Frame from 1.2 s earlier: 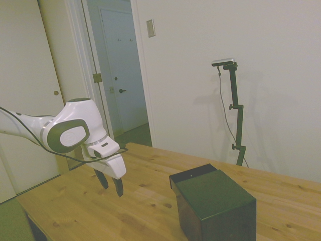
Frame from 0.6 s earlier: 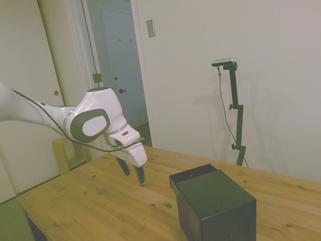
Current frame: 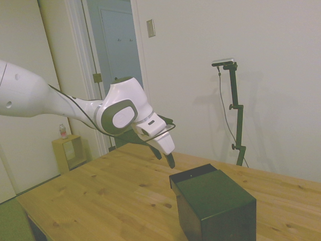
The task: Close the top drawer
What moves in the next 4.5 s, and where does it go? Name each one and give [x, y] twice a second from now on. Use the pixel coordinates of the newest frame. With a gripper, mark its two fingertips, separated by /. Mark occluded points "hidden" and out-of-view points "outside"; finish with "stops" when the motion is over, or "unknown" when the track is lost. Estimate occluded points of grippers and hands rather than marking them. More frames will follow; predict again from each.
black top drawer: [206, 193] [206, 193] [206, 193] [206, 193] [207, 194] [207, 195] [209, 196] [213, 200] stops
gripper: [170, 166]/[159, 158] [189, 164]/[177, 155] [189, 166]/[179, 157] [190, 166]/[184, 160] [190, 164]/[189, 163] [190, 168]/[190, 168] [192, 171]/[192, 171] [194, 175]/[194, 175] [196, 177]/[196, 177] [195, 172]/[195, 172]

